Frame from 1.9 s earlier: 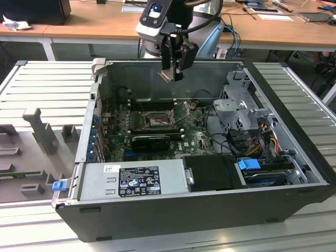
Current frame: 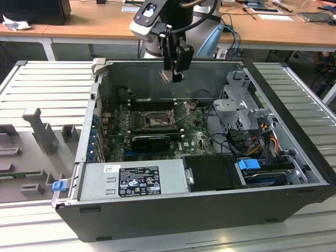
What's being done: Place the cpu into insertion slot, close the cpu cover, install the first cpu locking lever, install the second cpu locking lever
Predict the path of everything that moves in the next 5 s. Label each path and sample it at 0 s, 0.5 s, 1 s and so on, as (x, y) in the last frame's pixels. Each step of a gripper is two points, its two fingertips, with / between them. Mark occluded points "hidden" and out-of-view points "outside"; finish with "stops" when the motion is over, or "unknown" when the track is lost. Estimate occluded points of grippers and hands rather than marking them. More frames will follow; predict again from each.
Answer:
silver CPU chip: (171, 76) (171, 77) (171, 78) (171, 79) (171, 80) (171, 80) (171, 81) (171, 82) (171, 83) (171, 84) (171, 86)
gripper: (176, 82)/(169, 72) (176, 84)/(169, 73) (176, 85)/(169, 75) (175, 86)/(169, 75) (175, 86)/(169, 76) (175, 87)/(169, 76) (175, 87)/(169, 77) (175, 88)/(170, 78) (175, 90)/(170, 79) (174, 92)/(169, 81) (174, 93)/(169, 82)

